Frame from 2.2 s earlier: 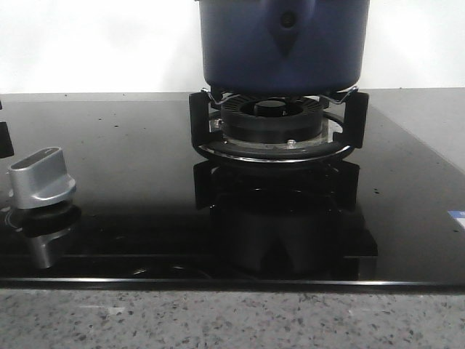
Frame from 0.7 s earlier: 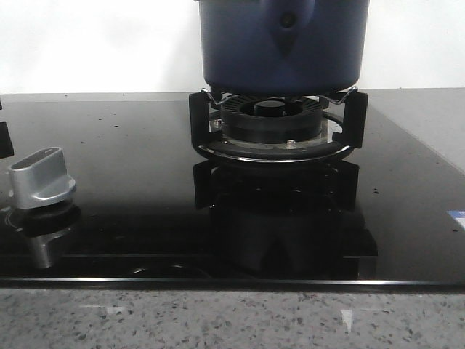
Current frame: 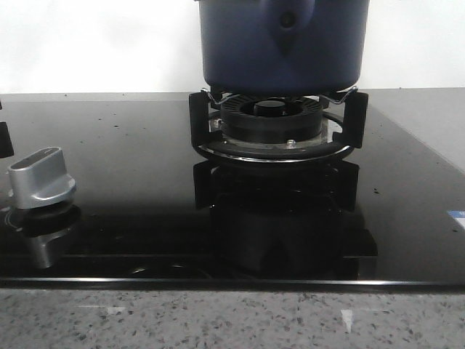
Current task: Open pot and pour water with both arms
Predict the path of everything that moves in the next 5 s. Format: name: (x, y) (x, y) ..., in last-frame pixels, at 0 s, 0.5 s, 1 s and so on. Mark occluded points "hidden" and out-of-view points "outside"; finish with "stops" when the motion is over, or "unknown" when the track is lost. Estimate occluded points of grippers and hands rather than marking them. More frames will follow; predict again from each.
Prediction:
blue bowl: hidden hidden hidden hidden hidden hidden hidden hidden (454, 60) (457, 98) (458, 98)

